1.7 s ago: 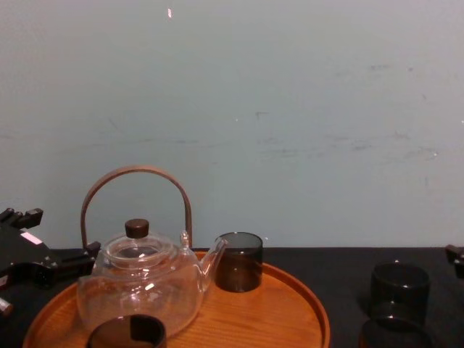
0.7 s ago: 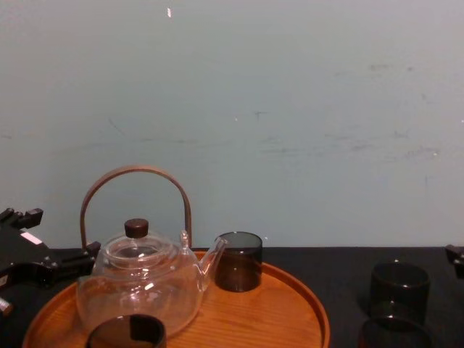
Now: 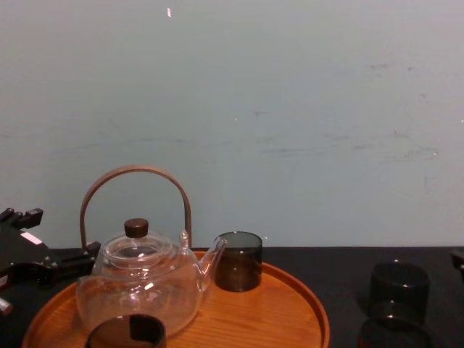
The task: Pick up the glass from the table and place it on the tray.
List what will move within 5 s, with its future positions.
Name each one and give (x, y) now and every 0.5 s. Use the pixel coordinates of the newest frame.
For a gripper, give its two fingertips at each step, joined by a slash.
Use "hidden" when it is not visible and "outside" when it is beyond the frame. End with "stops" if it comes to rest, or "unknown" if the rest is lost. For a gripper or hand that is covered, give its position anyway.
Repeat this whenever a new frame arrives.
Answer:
smoky glass cup: (396, 341) (396, 341) (396, 341) (396, 341) (396, 341) (396, 341) (396, 341) (396, 340) (394, 339) (383, 337) (376, 333)
right gripper: (454, 257)/(463, 226) (434, 290)/(454, 255) (413, 322)/(445, 285) (397, 347)/(437, 311) (397, 347)/(438, 322) (401, 347)/(443, 328) (391, 347)/(434, 345) (372, 347)/(415, 347) (362, 347)/(406, 343) (350, 347)/(394, 334) (342, 347)/(386, 326)

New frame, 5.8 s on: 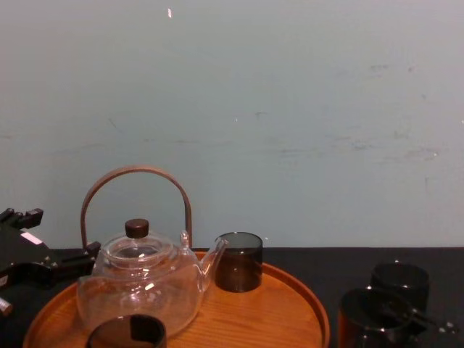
smoky glass cup: (374, 326) (349, 299) (301, 286) (272, 291) (257, 301) (250, 309) (243, 314) (236, 319) (232, 323) (234, 326) (234, 330)
right gripper: (339, 347)/(384, 310) (314, 328)/(358, 286) (268, 312)/(312, 273) (240, 318)/(284, 278) (226, 328)/(270, 288) (219, 337)/(263, 296) (213, 341)/(257, 301) (206, 345)/(250, 306) (203, 347)/(246, 311) (203, 347)/(248, 313) (202, 347)/(250, 316)

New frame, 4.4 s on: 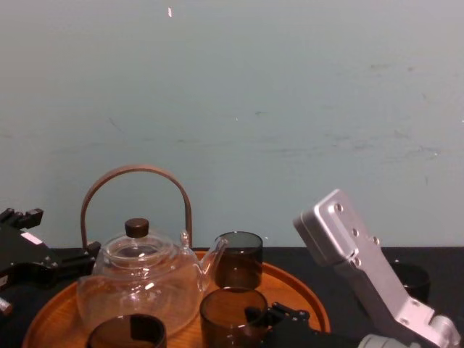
smoky glass cup: (233, 325) (234, 330) (234, 331) (238, 333) (243, 335) (246, 336) stops
round wooden tray: (177, 319) (177, 319) (178, 319) (181, 322) (185, 324) stops
right gripper: (204, 347)/(247, 313) (202, 347)/(249, 314) (207, 347)/(256, 322) (236, 347)/(283, 329) (264, 347)/(310, 335) (297, 347)/(342, 337) (346, 347)/(389, 320) (380, 343)/(423, 308) (402, 335)/(449, 299) (411, 320)/(460, 286) (393, 302)/(442, 274)

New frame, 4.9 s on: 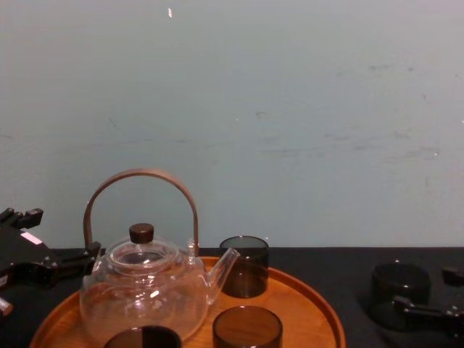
smoky glass cup: (399, 296) (399, 296) (398, 295) (397, 294) (394, 294) (394, 294) (392, 295) (393, 296) (392, 285) (368, 271) (344, 259)
right gripper: (396, 304)/(444, 275) (384, 297)/(432, 270) (376, 295)/(423, 270) (369, 293)/(415, 269) (367, 291)/(412, 267) (368, 290)/(412, 267) (366, 291)/(410, 270) (367, 293)/(410, 270) (365, 281)/(408, 258) (341, 268)/(384, 242) (317, 258)/(359, 229)

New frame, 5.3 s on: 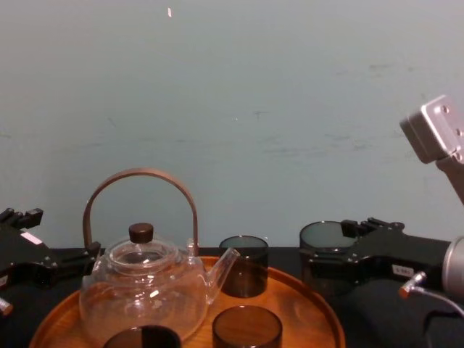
smoky glass cup: (328, 258) (310, 265) (299, 272) (291, 279) (284, 286) (281, 293) (281, 297) (282, 299) stops
right gripper: (302, 257)/(344, 228) (283, 264)/(325, 234) (273, 272)/(314, 241) (264, 278)/(305, 248) (257, 285)/(297, 255) (254, 292)/(295, 262) (255, 295)/(295, 264) (257, 297)/(298, 266) (259, 298)/(302, 266) (267, 303)/(310, 272) (288, 317)/(330, 282)

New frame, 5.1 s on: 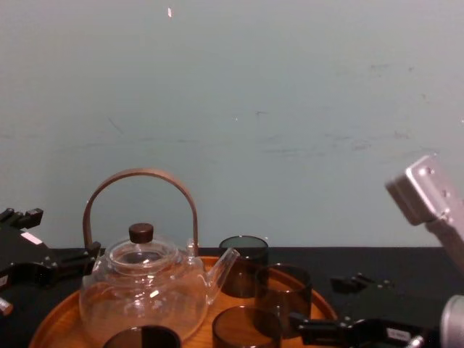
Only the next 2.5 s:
right gripper: (292, 320)/(334, 284) (348, 302)/(394, 267) (391, 289)/(426, 255) (433, 276)/(458, 244) (441, 273)/(463, 241) (440, 273)/(463, 241)

